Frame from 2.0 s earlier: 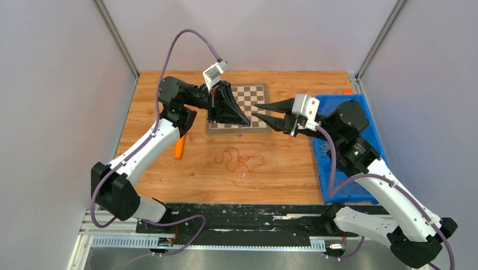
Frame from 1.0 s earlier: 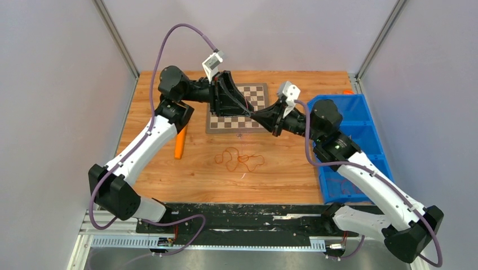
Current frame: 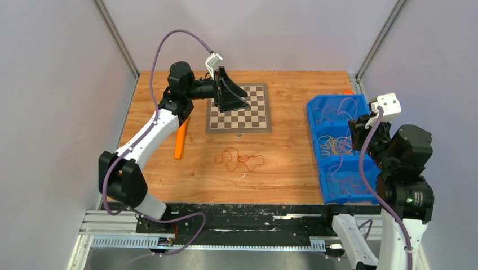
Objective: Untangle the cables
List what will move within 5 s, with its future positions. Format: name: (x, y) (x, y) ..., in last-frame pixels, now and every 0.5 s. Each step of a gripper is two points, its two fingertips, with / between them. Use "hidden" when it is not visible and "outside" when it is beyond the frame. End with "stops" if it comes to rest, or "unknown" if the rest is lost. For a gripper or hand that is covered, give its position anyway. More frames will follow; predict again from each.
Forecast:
thin purple cable: (343, 134) (345, 118) (347, 101) (337, 110) (333, 113) (333, 113) (333, 113) (333, 113) hidden (333, 113) (333, 113)
thin orange-red cable: (239, 159) (239, 159) (239, 159) (239, 159) (239, 159) (239, 159) (242, 163) (252, 133) (294, 119) hidden (341, 186)
robot's left gripper: (248, 95)/(250, 104) (247, 99)/(250, 108) (238, 100)/(243, 109) (229, 106)/(236, 114) (200, 110)/(209, 109) (181, 110)/(193, 108) (180, 109)/(193, 108) (182, 108)/(194, 107) (201, 110)/(212, 113) (220, 107)/(230, 113) (224, 105)/(233, 109)
robot's right gripper: (348, 121)/(349, 120) (343, 90)/(343, 90) (358, 86)/(359, 86) (339, 98)/(354, 99) (254, 149)/(262, 133) (235, 163)/(241, 149) (239, 165)/(244, 154) (242, 139)/(242, 139) (290, 108)/(290, 107) (338, 144)/(339, 143) (360, 173)/(360, 172)

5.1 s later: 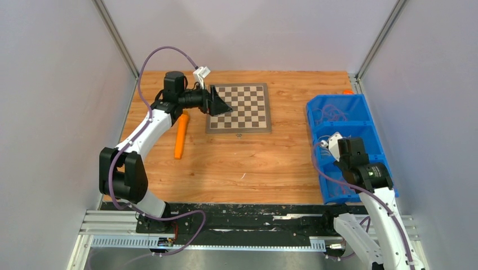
thin orange-red cable: (341, 186) (341, 184) (338, 178) (335, 174) (337, 178) (340, 174) (340, 173) (340, 172) (339, 170) (347, 167) (347, 182)
robot's left gripper: (224, 105)/(233, 109) (224, 103)/(233, 107) (223, 99)/(232, 103) (205, 103)/(217, 105) (215, 104)/(225, 110) (284, 134)/(282, 150) (318, 145)/(314, 163) (334, 162)/(334, 176) (339, 167)/(339, 167) (355, 160)/(355, 160) (361, 167)/(361, 184)
robot's right gripper: (361, 170)/(362, 170) (350, 173)/(350, 173) (333, 165)/(348, 148) (331, 164)/(337, 155) (344, 176)/(350, 169) (358, 152)/(369, 148) (342, 163)/(356, 158) (336, 158)/(350, 154) (334, 140)/(353, 137) (340, 115)/(361, 112) (342, 113)/(366, 106)

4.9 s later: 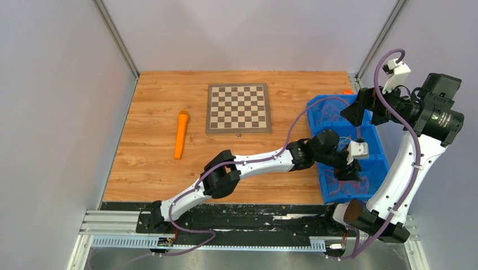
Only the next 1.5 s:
robot's left gripper: (361, 169)/(362, 179) (336, 165)/(340, 185) (266, 107)/(280, 120) (169, 120)/(188, 120)
robot's right gripper: (342, 112)/(365, 107) (341, 113)/(364, 107) (316, 107)/(332, 105) (287, 141)/(302, 134)

